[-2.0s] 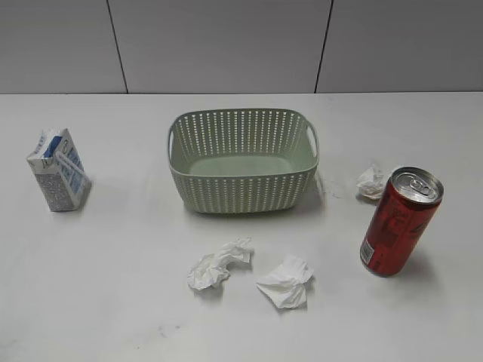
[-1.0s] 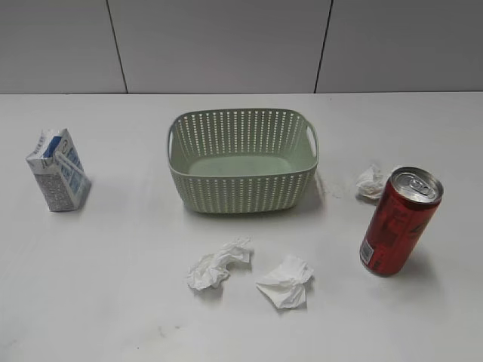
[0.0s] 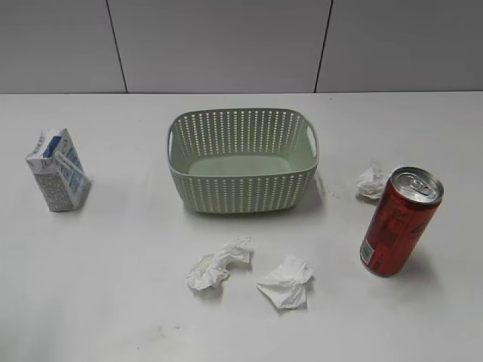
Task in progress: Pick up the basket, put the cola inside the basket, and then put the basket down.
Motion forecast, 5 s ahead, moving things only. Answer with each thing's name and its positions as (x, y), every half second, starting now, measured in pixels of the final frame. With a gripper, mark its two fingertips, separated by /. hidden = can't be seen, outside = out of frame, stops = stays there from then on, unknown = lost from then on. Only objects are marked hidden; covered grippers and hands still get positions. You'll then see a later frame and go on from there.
green plastic basket: (243, 161) (243, 161) (243, 161) (243, 161) (244, 161) (251, 166) (240, 170) (209, 183) (187, 195) (211, 198) (215, 199)
robot's left gripper: outside outside/(35, 37) (102, 83)/(146, 84) (148, 128)/(184, 132) (159, 157)/(190, 160) (183, 160)/(183, 160) (168, 144)/(168, 144) (129, 149)/(129, 149) (99, 190)/(99, 190) (128, 189)/(128, 189) (133, 191)/(133, 191)
robot's right gripper: outside outside outside outside outside outside outside outside outside (458, 136)/outside (404, 173)/(457, 161)

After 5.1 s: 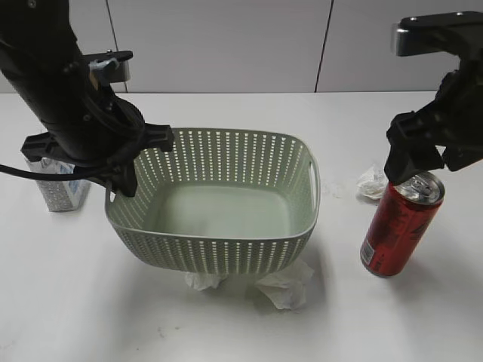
green plastic basket: (214, 199) (212, 200) (220, 195) (227, 192) (233, 188) (236, 181) (235, 172) (232, 175) (227, 182) (226, 187) (224, 183)
red cola can: (401, 222) (401, 222) (401, 222) (374, 147) (348, 73) (317, 65) (278, 142) (276, 144) (272, 158) (277, 171) (282, 167)
twisted white tissue: (218, 265) (218, 265) (218, 265) (218, 265) (218, 265) (218, 265) (218, 265) (218, 265) (214, 266) (206, 270) (205, 272)
robot's left gripper: (133, 190)/(133, 190) (131, 189)/(131, 189) (139, 189)/(139, 189) (144, 183)/(144, 183) (148, 182)/(148, 182) (163, 167)/(163, 167) (158, 166)/(158, 166) (157, 167)/(157, 167) (152, 170)/(152, 170) (150, 174)/(150, 174) (154, 176)/(154, 176)
robot's right gripper: (397, 176)/(450, 164) (388, 195)/(442, 182) (385, 216)/(427, 206) (406, 186)/(450, 172) (387, 20)/(436, 9) (263, 83)/(305, 65) (257, 141)/(290, 119) (256, 141)/(288, 118) (244, 152)/(281, 127) (243, 103)/(286, 80) (385, 16)/(435, 9)

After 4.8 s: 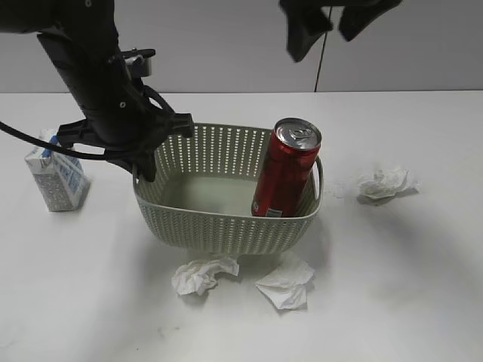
green plastic basket: (228, 188) (220, 178) (218, 168) (229, 167) (232, 175) stops
red cola can: (286, 173) (277, 161) (271, 149) (278, 147) (280, 156) stops
robot's left gripper: (153, 176)/(153, 176) (153, 176)/(153, 176) (142, 161)/(142, 161) (164, 164)/(164, 164) (165, 169)/(166, 169) (164, 176)/(171, 175) (130, 192)/(177, 186) (62, 133)/(115, 125) outside/(8, 74) outside outside
robot's right gripper: (308, 51)/(354, 34) (464, 35)/outside outside outside outside stops

